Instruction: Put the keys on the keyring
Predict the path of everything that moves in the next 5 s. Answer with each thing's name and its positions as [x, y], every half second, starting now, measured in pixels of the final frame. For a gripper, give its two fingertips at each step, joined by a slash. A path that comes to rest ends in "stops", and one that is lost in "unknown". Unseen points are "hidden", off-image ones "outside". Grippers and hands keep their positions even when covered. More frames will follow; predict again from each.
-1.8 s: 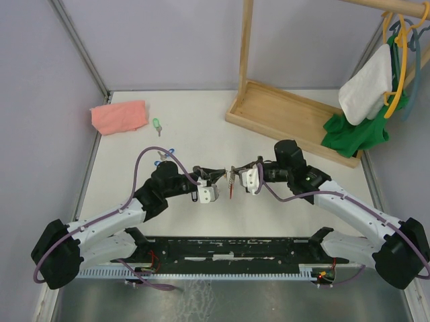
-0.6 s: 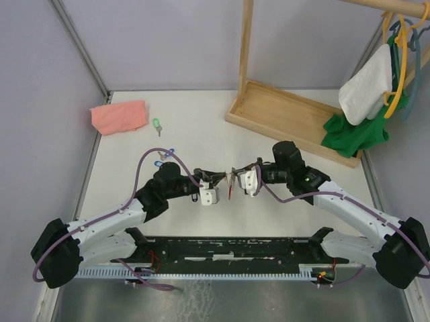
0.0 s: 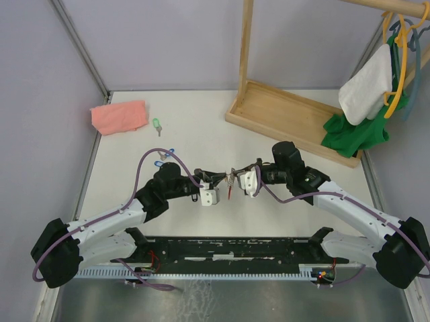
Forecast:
keyring with red handle: [230, 184] [231, 184] [232, 185] [232, 186] [232, 186] [237, 185] [241, 184] stops
key with yellow tag: [226, 178] [226, 178] [227, 179] [227, 180] [227, 180] [220, 179] [213, 178] [200, 186] [196, 183] [196, 180] [196, 180]
robot's left gripper: [226, 175]/[226, 175] [226, 175]/[226, 175] [227, 177]/[227, 177] [228, 178]/[228, 178] [231, 179]/[231, 179] [228, 177]/[228, 177] [215, 171]/[215, 171] [197, 175]/[197, 175] [195, 171]/[196, 171] [193, 169]/[198, 169] [197, 172]/[200, 173]
robot's right gripper: [233, 173]/[233, 173] [233, 174]/[233, 174] [233, 174]/[233, 174] [233, 176]/[233, 176] [231, 178]/[231, 178] [233, 175]/[233, 175] [242, 174]/[242, 174] stops

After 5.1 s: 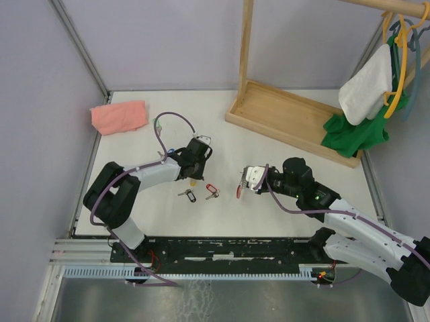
key with yellow tag: [196, 180] [195, 179] [194, 178] [193, 178] [193, 178] [194, 176] [195, 175] [195, 176] [195, 176] [196, 175] [199, 171]
robot's left gripper: [196, 173]/[199, 174] [194, 172]/[196, 172] [191, 171]/[194, 171] [190, 171]/[194, 172] [191, 172]/[193, 173] [189, 169]/[189, 169] [193, 170]/[193, 170] [190, 171]/[191, 171] [191, 171]/[191, 171] [192, 172]/[192, 172] [196, 165]/[196, 165]

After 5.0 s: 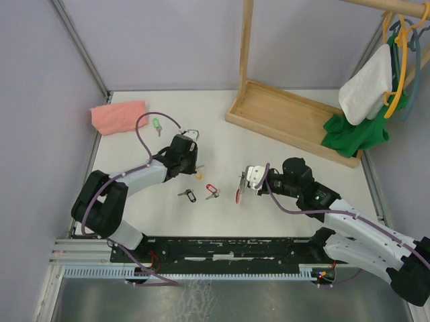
key with yellow tag: [198, 172] [203, 154] [216, 169] [227, 176] [230, 178] stops
robot's left gripper: [195, 167]/[195, 167] [204, 151]/[204, 151] [217, 166]/[217, 166] [228, 176]/[228, 176] [230, 179]/[230, 179] stops

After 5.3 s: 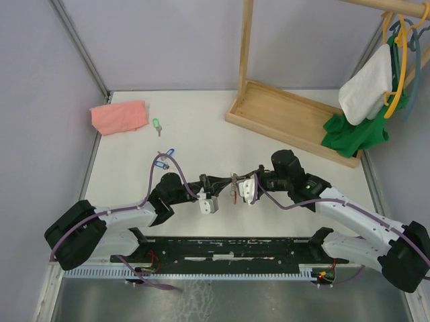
keyring with red handle: [234, 188] [236, 189] [237, 190] [234, 189] [230, 186] [228, 181] [226, 181] [229, 184] [225, 185] [229, 188] [231, 189]
robot's left gripper: [232, 180]/[232, 180] [233, 181]/[233, 181] [234, 184]/[234, 184] [232, 181]/[232, 181] [229, 174]/[229, 174] [227, 167]/[228, 172] [217, 169]/[219, 177] [221, 169]/[223, 177] [225, 171]/[225, 175] [226, 177]/[226, 177] [226, 177]/[226, 177]
robot's right gripper: [236, 179]/[236, 179] [236, 179]/[236, 179] [236, 183]/[236, 183] [236, 181]/[236, 181] [231, 175]/[231, 175] [229, 167]/[229, 167] [229, 169]/[229, 169] [228, 173]/[228, 173] [227, 174]/[227, 174] [228, 176]/[228, 176] [229, 177]/[229, 175]

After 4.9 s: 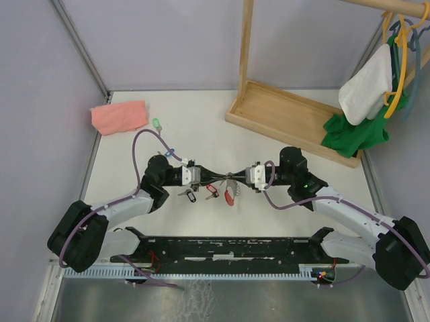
robot's right gripper: [228, 176]/[228, 176] [231, 178]/[230, 175] [230, 178]/[230, 174] [231, 180]/[230, 177] [231, 181]/[230, 180] [231, 174]/[231, 174] [229, 167]/[229, 167] [231, 168]/[231, 168] [233, 175]/[232, 174] [232, 178]/[232, 178] [234, 172]/[234, 172]

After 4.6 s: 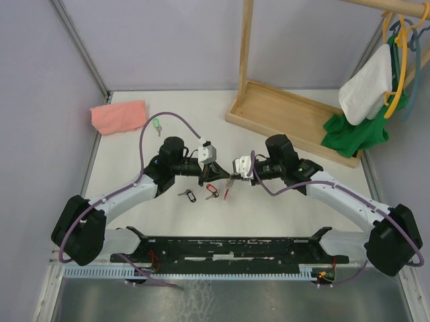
robot's left gripper: [230, 176]/[230, 176] [228, 172]/[228, 172] [230, 171]/[230, 171] [224, 170]/[225, 182] [225, 167]/[225, 181] [227, 169]/[227, 179] [231, 174]/[230, 181] [232, 178]/[232, 178] stops
robot's right gripper: [232, 177]/[232, 177] [234, 171]/[234, 171] [232, 168]/[232, 168] [232, 169]/[232, 169] [232, 173]/[232, 173] [232, 176]/[232, 176] [232, 176]/[232, 176] [232, 177]/[232, 177] [234, 177]/[234, 177] stops

